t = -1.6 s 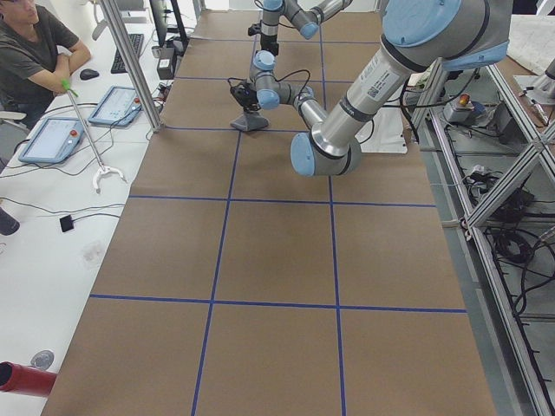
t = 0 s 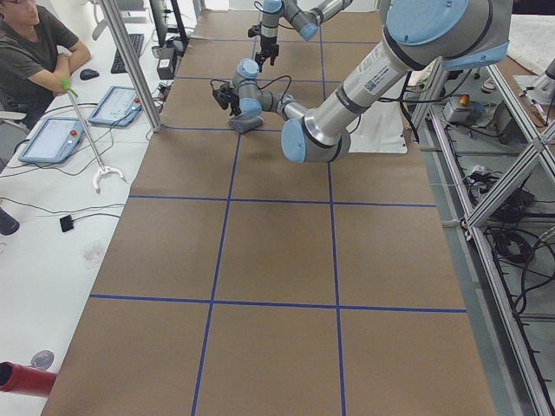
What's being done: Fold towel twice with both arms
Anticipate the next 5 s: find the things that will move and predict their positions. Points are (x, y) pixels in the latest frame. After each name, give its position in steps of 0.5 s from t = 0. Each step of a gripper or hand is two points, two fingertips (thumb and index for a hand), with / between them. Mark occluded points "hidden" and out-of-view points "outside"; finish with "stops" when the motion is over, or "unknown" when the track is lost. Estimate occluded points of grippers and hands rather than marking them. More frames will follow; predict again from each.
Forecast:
hand (seated person) on the left: (61, 55)/(68, 55) (61, 55)/(68, 55) (61, 55)/(68, 55) (61, 55)/(68, 55) (60, 54)/(66, 53) (56, 48)/(62, 47) (53, 43)/(59, 41) (49, 37)/(53, 34) (42, 30)/(43, 23) (34, 22)/(33, 12) (47, 24)/(50, 17)
robot's left gripper: (231, 115)/(224, 105) (229, 110)/(218, 94) (230, 113)/(219, 97) (224, 124)/(210, 108) (217, 129)/(206, 116) (215, 130)/(205, 120) (215, 130)/(205, 119) (216, 130)/(205, 119) (216, 129)/(205, 118) (216, 129)/(205, 117) (228, 119)/(226, 117)
robot's right gripper: (261, 73)/(272, 67) (261, 74)/(272, 68) (256, 82)/(268, 77) (243, 96)/(255, 91) (232, 111)/(244, 107) (236, 118)/(240, 116) (239, 118)/(239, 118) (240, 118)/(240, 118) (237, 116)/(237, 116) (232, 108)/(232, 108) (229, 89)/(229, 89)

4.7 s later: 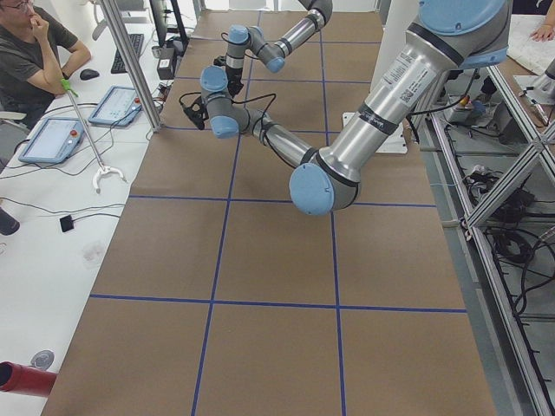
hand (seated person) on the left: (32, 20)/(29, 9) (54, 25)/(60, 20) (62, 27)/(69, 23) (66, 27)/(72, 24) (64, 26)/(70, 23) (65, 26)/(72, 23) (66, 26)/(73, 23) (67, 25)/(75, 23) (68, 25)/(75, 23) (68, 25)/(75, 23) (60, 24)/(66, 20)
robot's left gripper: (219, 127)/(210, 116) (233, 117)/(232, 117) (242, 121)/(242, 121) (241, 126)/(241, 126) (241, 130)/(241, 130) (242, 131)/(242, 131) (228, 120)/(228, 120) (217, 136)/(216, 133) (215, 195)/(214, 172) (205, 248)/(215, 223) (219, 270)/(228, 244)
robot's right gripper: (231, 102)/(231, 102) (230, 85)/(230, 85) (232, 76)/(233, 76) (228, 74)/(240, 72) (227, 73)/(241, 71) (227, 73)/(241, 71) (226, 67)/(239, 65) (231, 50)/(241, 47) (244, 38)/(249, 32) (255, 26)/(256, 18) (264, 19)/(264, 12)

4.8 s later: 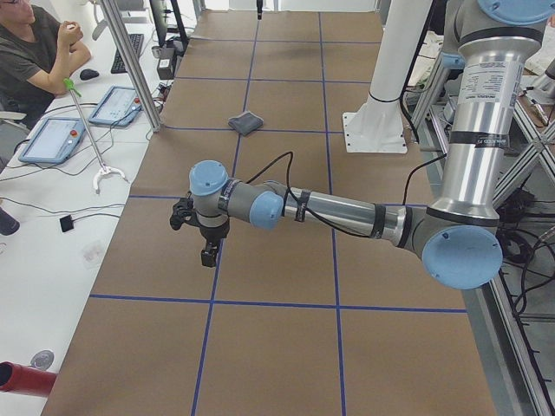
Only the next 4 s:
hand (seated person) on the left: (68, 25)/(75, 23) (49, 22)/(52, 16) (36, 18)/(35, 11) (33, 17)/(31, 8) (35, 18)/(32, 10) (36, 19)/(33, 12) (34, 17)/(31, 11) (37, 17)/(34, 11) (56, 20)/(59, 15)
robot's left gripper: (213, 264)/(223, 239) (231, 279)/(238, 250) (254, 302)/(259, 270) (254, 305)/(259, 273) (252, 304)/(255, 272) (252, 303)/(254, 271) (253, 305)/(255, 273) stops
robot's right gripper: (262, 21)/(262, 14) (266, 19)/(266, 12) (270, 20)/(270, 13) (273, 20)/(272, 13) (272, 18)/(272, 11) stops

